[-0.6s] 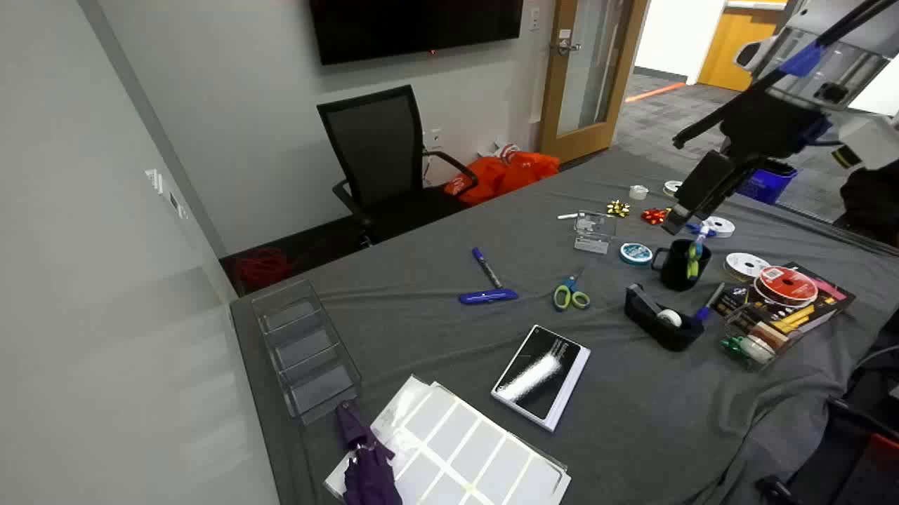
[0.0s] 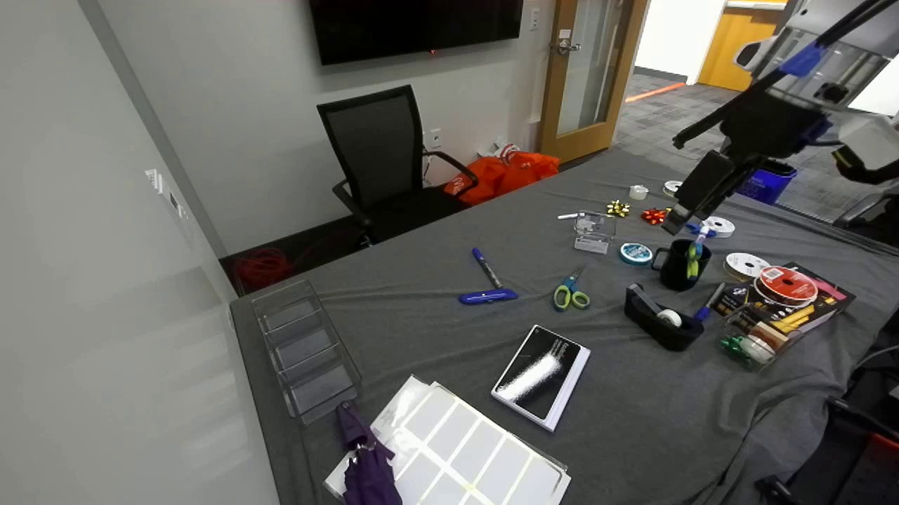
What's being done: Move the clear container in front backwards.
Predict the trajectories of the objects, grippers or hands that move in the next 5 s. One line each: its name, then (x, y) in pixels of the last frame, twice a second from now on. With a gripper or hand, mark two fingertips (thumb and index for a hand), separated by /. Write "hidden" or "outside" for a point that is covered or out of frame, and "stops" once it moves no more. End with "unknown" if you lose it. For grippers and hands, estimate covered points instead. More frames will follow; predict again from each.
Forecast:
clear container with ribbon rolls: (753, 341) (753, 341) (753, 341) (753, 341) (753, 341) (753, 341) (753, 341) (753, 341) (753, 337) (753, 330) (743, 314)
gripper: (697, 212)/(671, 226) (699, 215)/(673, 229) (734, 253)/(706, 268) (756, 284)/(732, 303) (746, 285)/(724, 303) (743, 310)/(719, 327) (742, 319)/(718, 336) (731, 333)/(711, 350) (721, 345)/(714, 352) (722, 336)/(721, 337) (709, 317)/(708, 318)

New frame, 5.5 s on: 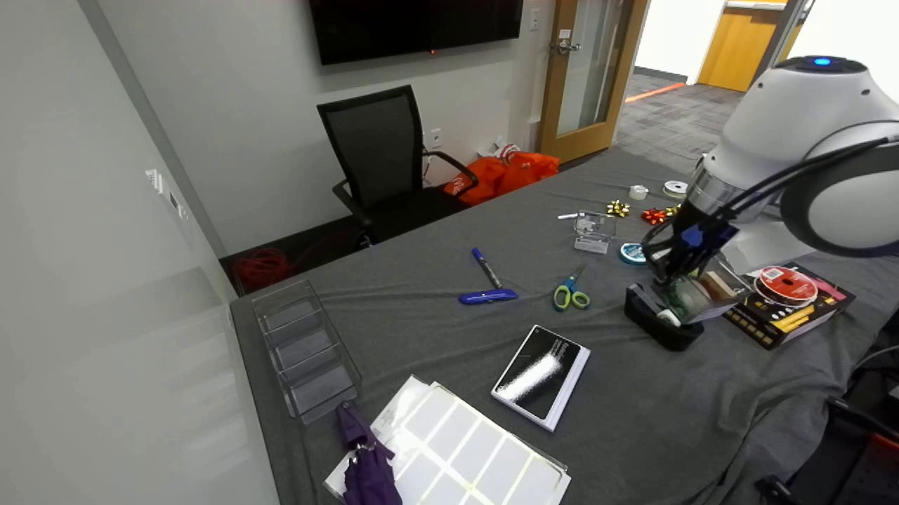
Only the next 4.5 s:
clear container with ribbon rolls: (702, 290) (654, 262) (621, 255) (594, 245) (588, 246) (573, 253) (558, 257) stops
human hand: outside (811, 172)/(802, 180) (778, 164)/(763, 170) (825, 157)/(810, 164) (858, 165)/(847, 175) (867, 159)/(853, 167) outside outside outside outside
gripper: (657, 285)/(655, 286) (615, 252)/(614, 252) (596, 246)/(594, 246) (577, 236)/(576, 236) (576, 238)/(575, 238) (564, 245)/(563, 245) (556, 247)/(555, 246) (550, 242)/(549, 241) (559, 244)/(548, 236) (557, 232)/(535, 215)

